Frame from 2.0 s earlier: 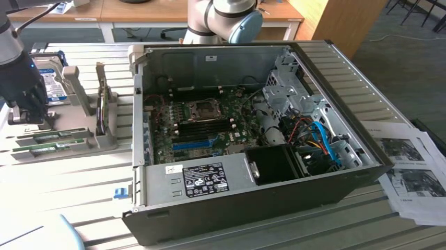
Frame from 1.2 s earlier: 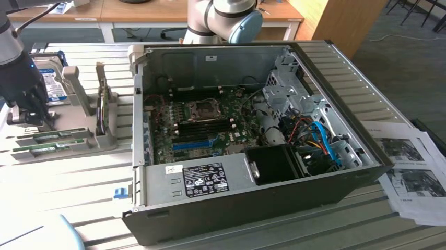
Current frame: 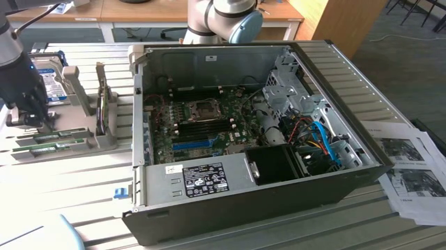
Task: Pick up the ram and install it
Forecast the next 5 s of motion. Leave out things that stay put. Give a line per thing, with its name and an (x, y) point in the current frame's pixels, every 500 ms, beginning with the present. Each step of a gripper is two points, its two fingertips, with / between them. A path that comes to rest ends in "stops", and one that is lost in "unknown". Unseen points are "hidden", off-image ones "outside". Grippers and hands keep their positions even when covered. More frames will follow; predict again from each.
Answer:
black robot gripper: (44, 132)/(48, 124) (43, 133)/(48, 125) (43, 135)/(47, 126) (43, 136)/(47, 128) (43, 137)/(47, 128) (43, 137)/(47, 128) (44, 139)/(49, 130) (46, 141)/(50, 132) (47, 142)/(51, 133) stops

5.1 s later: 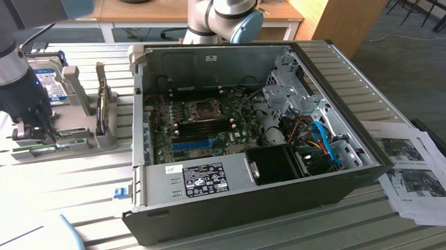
black robot gripper: (49, 144)/(53, 135) (49, 145)/(53, 136) (49, 145)/(54, 137) (51, 145)/(55, 137) (53, 145)/(57, 136) (55, 144)/(58, 136) stops

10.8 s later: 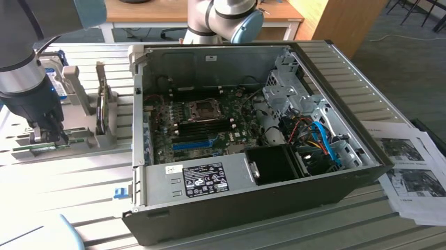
green RAM stick: (49, 147) (49, 147) (49, 146) (48, 145) (47, 144) (46, 142) (45, 141) (44, 139) (43, 138) (42, 137) (41, 135)
black robot gripper: (61, 146)/(62, 143) (61, 145)/(62, 142) (60, 144)/(61, 141) (60, 143)/(61, 140) (59, 142)/(60, 139) (58, 141)/(59, 138) (57, 140)/(58, 137) (56, 138)/(57, 135) (55, 137)/(56, 134) (54, 135)/(54, 132) (53, 134)/(53, 131)

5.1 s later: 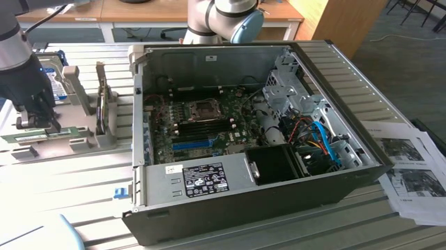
green RAM stick: (40, 135) (39, 133) (38, 131) (37, 130) (36, 128) (35, 126) (33, 124) (32, 122) (31, 121) (30, 119) (29, 117)
black robot gripper: (52, 133)/(53, 131) (51, 131)/(52, 129) (50, 130)/(51, 127) (49, 128)/(50, 125) (48, 126)/(48, 124) (46, 125)/(47, 122) (45, 123)/(45, 120) (43, 121)/(44, 118) (42, 119)/(43, 116) (41, 117)/(41, 115) (39, 115)/(40, 113)

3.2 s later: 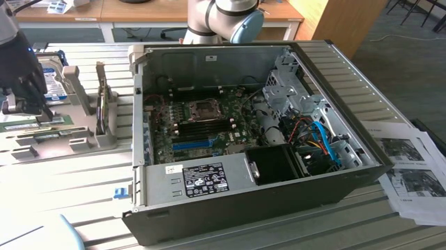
green RAM stick: (33, 124) (32, 122) (31, 120) (30, 118) (29, 116) (28, 114) (26, 112) (25, 110) (23, 107) (21, 105) (20, 103)
black robot gripper: (44, 122)/(45, 119) (43, 120)/(43, 118) (41, 118)/(42, 116) (40, 117)/(41, 114) (39, 115)/(40, 112) (37, 113)/(38, 110) (36, 111)/(37, 108) (34, 108)/(35, 106) (33, 106)/(33, 103) (31, 103)/(31, 100) (29, 101)/(30, 98)

